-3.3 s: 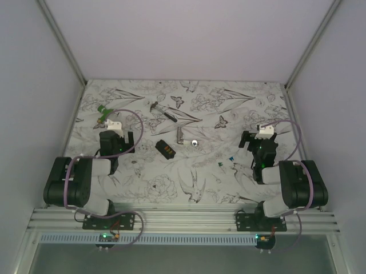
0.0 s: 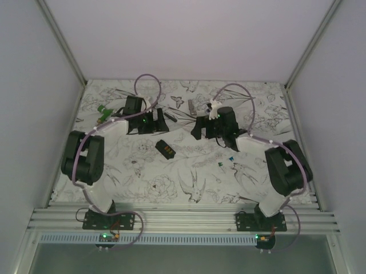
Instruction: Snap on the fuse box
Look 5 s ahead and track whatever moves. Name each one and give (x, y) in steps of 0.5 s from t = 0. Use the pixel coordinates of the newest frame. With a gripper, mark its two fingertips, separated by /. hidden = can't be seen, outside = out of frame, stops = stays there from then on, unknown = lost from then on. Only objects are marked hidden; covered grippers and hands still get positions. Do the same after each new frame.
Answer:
black fuse box: (165, 150) (171, 157) (187, 171) (190, 174) (191, 175) (188, 175) (188, 175) (185, 172) stops
robot's left gripper: (154, 132)/(169, 130) (164, 148)/(177, 146) (177, 168)/(192, 167) (180, 176)/(196, 176) (171, 168)/(186, 165) (169, 170)/(184, 167) (168, 169)/(183, 166) (160, 168)/(176, 165) stops
robot's right gripper: (192, 133)/(206, 129) (206, 145)/(223, 142) (213, 157)/(229, 156) (210, 166)/(223, 165) (202, 173)/(210, 172) (198, 168)/(206, 166) (199, 181)/(206, 179) (194, 170)/(200, 169) (204, 164)/(213, 162) (217, 165)/(225, 163) (215, 163)/(223, 161)

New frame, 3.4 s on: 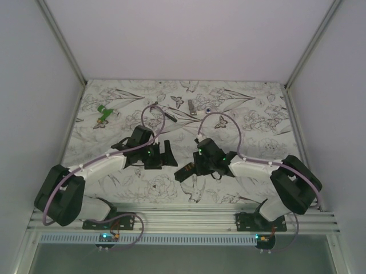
robot's left gripper: (161, 168)/(177, 164) (159, 168)/(174, 165) (158, 168)/(174, 166) (159, 166)/(175, 163) (159, 165)/(175, 163) (159, 165)/(175, 163) (155, 163)/(171, 160) (149, 163)/(165, 159) (149, 164)/(165, 159) stops
robot's right gripper: (195, 172)/(200, 170) (199, 167)/(207, 165) (216, 166)/(224, 164) (215, 161)/(223, 159) (213, 165)/(221, 163) (209, 169)/(217, 167) (210, 169)/(215, 163) (211, 167)/(216, 162) (212, 167)/(216, 163) (222, 158)/(230, 155) (228, 160)/(235, 158)

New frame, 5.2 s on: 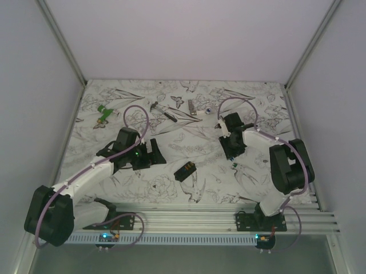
small blue fuse: (232, 159) (232, 159) (232, 159) (231, 159) (225, 157) (206, 148) (192, 141) (186, 140) (185, 141) (185, 142) (186, 145)
robot's left gripper: (150, 166)/(165, 161) (150, 166)/(165, 161) (150, 166)/(166, 161) (150, 166)/(166, 162) (151, 166)/(167, 161) (167, 155)/(182, 155) (180, 146)/(188, 148) (183, 142)/(187, 143) (185, 143)/(186, 143) (185, 144)/(185, 144) (186, 148)/(186, 148)
robot's right gripper: (228, 158)/(233, 156) (228, 158)/(233, 156) (227, 159)/(232, 157) (228, 159)/(231, 157) (224, 157)/(226, 157) (205, 144)/(207, 144) (190, 138)/(192, 138) (186, 138)/(188, 138) (185, 139)/(187, 139) (184, 138)/(189, 139) (189, 141)/(194, 135)

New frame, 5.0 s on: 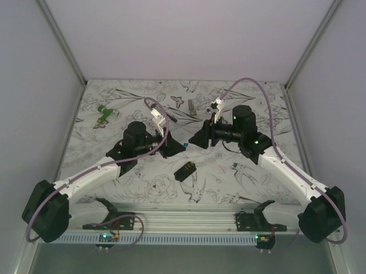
small blue fuse: (186, 145) (189, 150) (190, 151) (190, 151) (190, 153) (189, 156) hidden hidden hidden hidden hidden
robot's left gripper: (185, 148)/(185, 148) (189, 153)/(189, 153) (191, 154)/(191, 155) (191, 154)/(191, 154) (187, 149)/(191, 154) (162, 160)/(173, 161) (155, 166)/(170, 163) (149, 165)/(165, 161) (151, 164)/(166, 160) stops
robot's right gripper: (189, 140)/(194, 135) (191, 148)/(192, 141) (191, 150)/(191, 146) (192, 150)/(191, 150) (192, 146)/(192, 146) (188, 159)/(188, 159) (178, 168)/(178, 168) stops

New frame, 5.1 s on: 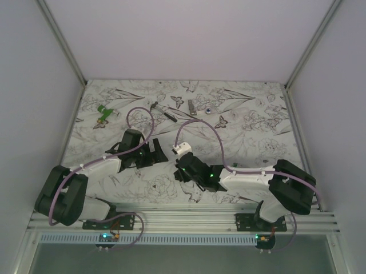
robot's left gripper: (152, 164)/(167, 159) (157, 168)/(169, 164) (165, 173)/(170, 172) (173, 173)/(177, 172) (175, 173)/(180, 172) (175, 173)/(181, 171) (172, 171)/(180, 169) (169, 171)/(179, 169) (169, 171)/(179, 169) (169, 172)/(179, 169) (165, 170)/(175, 167)

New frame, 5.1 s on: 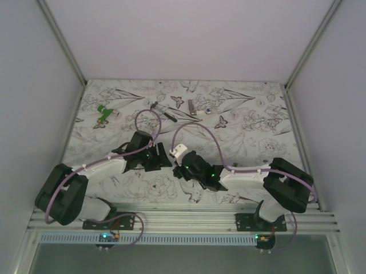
black fuse box: (184, 171) (184, 167) (185, 167) hidden hidden (186, 165) stops
robot's left gripper: (161, 168)/(171, 165) (158, 167)/(167, 164) (161, 170)/(169, 168) (161, 170)/(168, 169) (166, 167)/(172, 166) (168, 165)/(174, 163) (170, 162)/(177, 161) (171, 159)/(178, 157) (169, 157)/(178, 155) (169, 153)/(177, 152) (166, 162)/(174, 160)
robot's right gripper: (180, 168)/(180, 168) (179, 161)/(179, 161) (181, 161)/(181, 161) (181, 161)/(181, 161) (180, 162)/(181, 161) (178, 159)/(184, 156) (202, 151)/(208, 149) (201, 160)/(205, 158) (198, 162)/(202, 161) (193, 158)/(196, 157) (180, 159)/(182, 159)

